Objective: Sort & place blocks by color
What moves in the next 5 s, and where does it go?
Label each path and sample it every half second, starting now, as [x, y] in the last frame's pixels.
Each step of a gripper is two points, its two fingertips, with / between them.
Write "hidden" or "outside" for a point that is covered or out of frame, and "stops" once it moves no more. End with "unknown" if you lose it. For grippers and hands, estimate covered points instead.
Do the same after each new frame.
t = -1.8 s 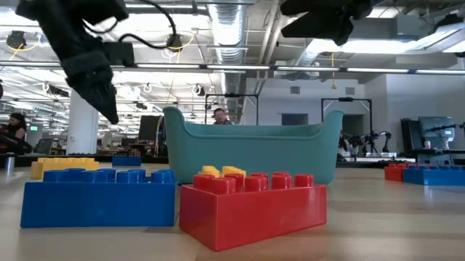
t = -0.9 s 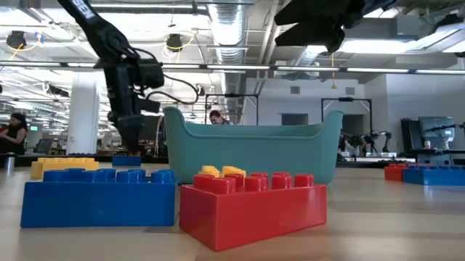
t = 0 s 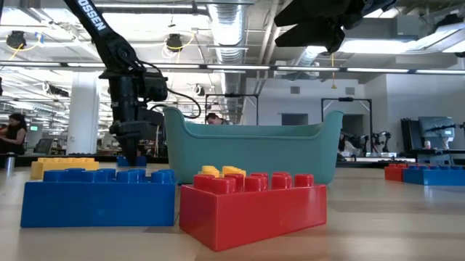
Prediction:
blue toy block: [132, 161] [151, 123] [157, 114] [166, 102] [191, 70] [205, 81] [211, 116] hidden hidden hidden hidden
robot's left gripper: [132, 163]/[133, 164] [153, 125]/[154, 123] [161, 117]/[161, 115] [161, 109]/[160, 106] [188, 68]/[186, 62] [212, 89]/[210, 81] [212, 107]/[209, 98] [222, 101]/[220, 84] [224, 32]/[225, 16] [227, 28]/[227, 11] outside
robot's right gripper: [275, 24]/[277, 45] [275, 34]/[278, 53] [276, 36]/[279, 55] [276, 36]/[279, 55] [275, 36]/[279, 55] [282, 19]/[284, 41] [278, 23]/[282, 44] [281, 17]/[284, 40] outside/[286, 26] [284, 5]/[286, 30] [283, 8]/[286, 33]

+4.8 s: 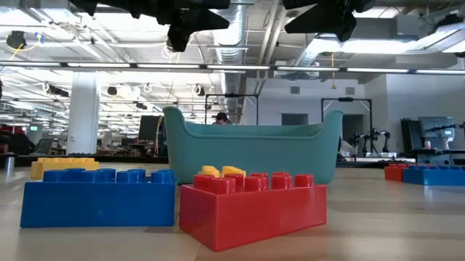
robot's left gripper: [228, 21]/[229, 5] outside outside outside outside outside outside outside outside stops
robot's right gripper: [284, 7]/[287, 32] [283, 9]/[286, 33] [282, 11]/[286, 34] [282, 11]/[286, 34] [282, 11]/[286, 34] [282, 11]/[286, 34] [284, 17]/[288, 38] [276, 28]/[283, 46] [273, 31]/[281, 49] stops

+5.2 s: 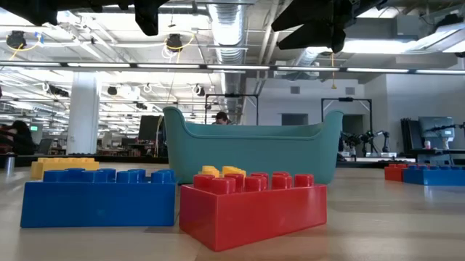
robot's right gripper: [272, 29]/[280, 48] [272, 29]/[279, 48] [269, 34]/[278, 51] [269, 37]/[278, 56] [260, 55]/[269, 72] [330, 76]/[335, 86] [393, 99]/[392, 105] [435, 90]/[427, 103] outside outside outside

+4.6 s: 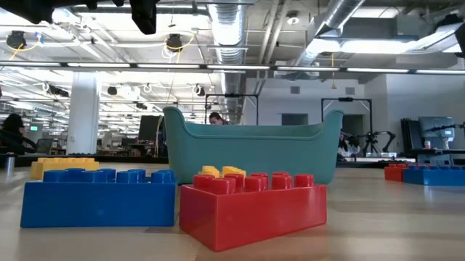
red toy block: hidden hidden hidden hidden hidden hidden [368, 9] [323, 6] [244, 10] [206, 17] [203, 19]
robot's left gripper: outside outside outside outside outside outside outside [194, 10]/outside [195, 18]/outside [209, 32]/outside [210, 26]/outside
robot's right gripper: outside outside outside outside outside outside outside/[461, 71] [320, 3]/[321, 14] [245, 3]/[245, 16] [208, 14]/[208, 28] [209, 14]/[208, 28]

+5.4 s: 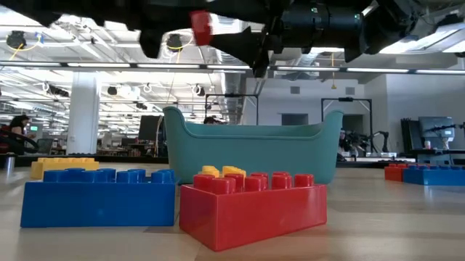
robot's left gripper: [206, 18]/[206, 9] outside outside [37, 4]/outside outside outside outside outside outside outside outside
robot's right gripper: [209, 5]/[208, 38] outside/[214, 38] [215, 12]/[215, 46] [215, 11]/[215, 47] [215, 11]/[215, 47] [215, 13]/[216, 48] [214, 14]/[216, 49] [214, 15]/[216, 52] [223, 0]/[223, 41] [224, 4]/[228, 43] [225, 8]/[229, 47]

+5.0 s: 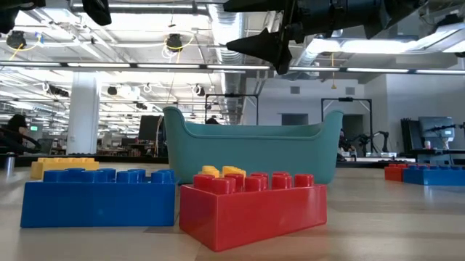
robot's right gripper: [225, 8]/[229, 47] [227, 14]/[230, 50] [237, 31]/[236, 60] [359, 27]/[341, 75] outside outside outside outside outside outside outside

